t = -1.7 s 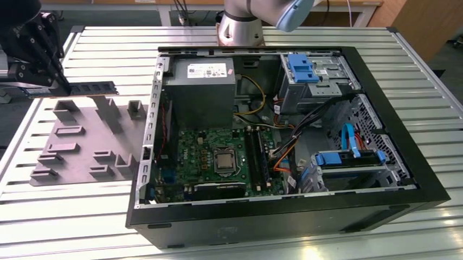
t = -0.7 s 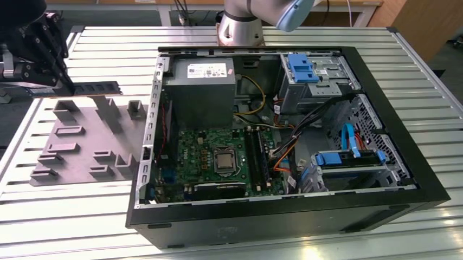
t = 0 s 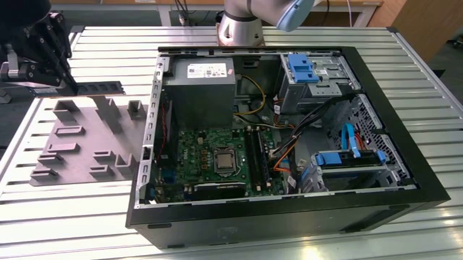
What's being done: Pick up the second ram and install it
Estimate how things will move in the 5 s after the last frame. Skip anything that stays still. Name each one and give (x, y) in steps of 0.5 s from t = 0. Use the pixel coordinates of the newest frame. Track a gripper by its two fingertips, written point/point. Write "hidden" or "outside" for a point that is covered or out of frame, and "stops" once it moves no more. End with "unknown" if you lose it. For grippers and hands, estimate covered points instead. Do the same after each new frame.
blue RAM stick: (77, 90) (80, 89) (82, 89) (85, 89) (87, 89) (89, 89) (91, 89) (94, 89) (96, 89) (98, 88) (100, 88)
gripper: (75, 95)/(74, 97) (77, 95)/(76, 97) (79, 95)/(78, 97) (81, 95)/(81, 97) (83, 95)/(83, 97) (86, 95)/(85, 97) (87, 95)/(87, 97) (91, 95)/(90, 97) (93, 95)/(93, 97) (95, 95)/(94, 97) (97, 95)/(96, 97)

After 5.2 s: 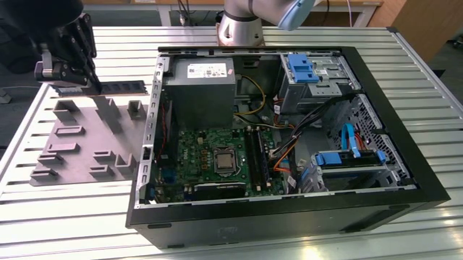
blue RAM stick: (101, 88) (102, 88) (104, 88) (106, 88) (107, 88) (109, 88) (110, 88) (112, 88) (113, 88) stops
gripper: (98, 95)/(97, 97) (99, 95)/(99, 97) (101, 95)/(100, 97) (103, 95)/(102, 97) (104, 95)/(104, 97) (106, 95)/(105, 97) (108, 94)/(107, 96) (109, 94)/(109, 96) (110, 94)/(110, 96) stops

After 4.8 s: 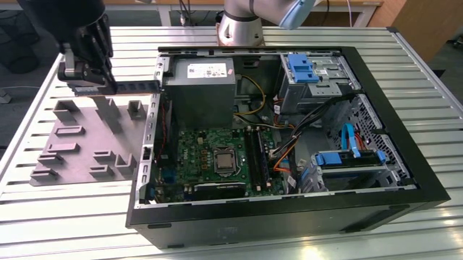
blue RAM stick: (115, 88) (117, 88) (118, 88) (120, 88) (121, 88) (123, 88) (125, 88) (127, 88) (128, 87) stops
gripper: (113, 94)/(112, 96) (114, 94)/(114, 96) (116, 94)/(115, 96) (117, 94)/(117, 96) (119, 94)/(118, 96) (120, 94)/(120, 96) (122, 94)/(121, 96) (123, 94)/(123, 96) (125, 94)/(124, 96) stops

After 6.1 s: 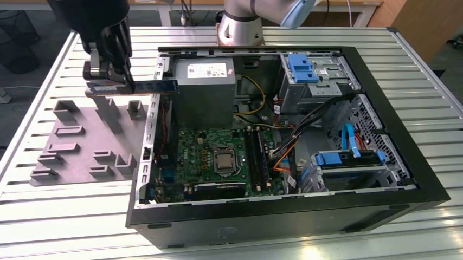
blue RAM stick: (134, 87) (135, 87) (136, 87) (137, 87) (138, 87) (139, 87) (140, 87) (144, 87) (148, 87) (157, 87) (166, 86)
gripper: (130, 94)/(130, 96) (131, 94)/(131, 96) (132, 94)/(132, 96) (133, 94)/(133, 96) (134, 94)/(134, 96) (136, 94)/(135, 96) (137, 94)/(136, 96) (139, 94)/(139, 96) (145, 94)/(145, 96) (156, 93)/(155, 95) (165, 93)/(164, 95)

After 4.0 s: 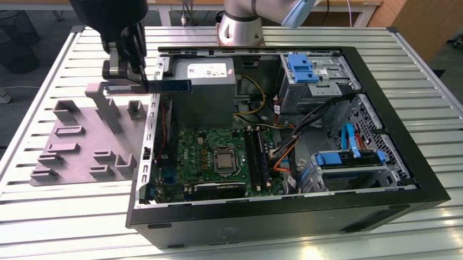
blue RAM stick: (148, 87) (157, 87) (166, 86) (174, 86) (180, 86) (185, 85) (189, 85) (192, 85) (195, 84) (200, 84) (204, 84)
gripper: (145, 94)/(145, 96) (156, 93)/(155, 95) (165, 93)/(164, 95) (171, 92)/(171, 95) (176, 92)/(176, 94) (181, 92)/(180, 94) (184, 92)/(184, 94) (187, 92)/(187, 94) (191, 92)/(191, 93) (196, 91)/(196, 93) (200, 91)/(200, 93)

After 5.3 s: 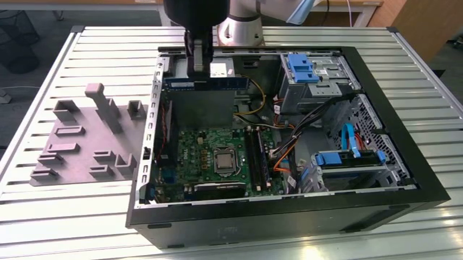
blue RAM stick: (207, 84) (211, 84) (216, 84) (219, 84) (223, 84) (227, 84) (235, 84) (245, 83) (252, 83) stops
gripper: (203, 91)/(203, 93) (207, 91)/(207, 93) (210, 91)/(210, 93) (213, 91)/(213, 93) (216, 91)/(216, 93) (222, 91)/(222, 93) (230, 90)/(231, 92) (240, 90)/(240, 92) (244, 90)/(245, 92) stops

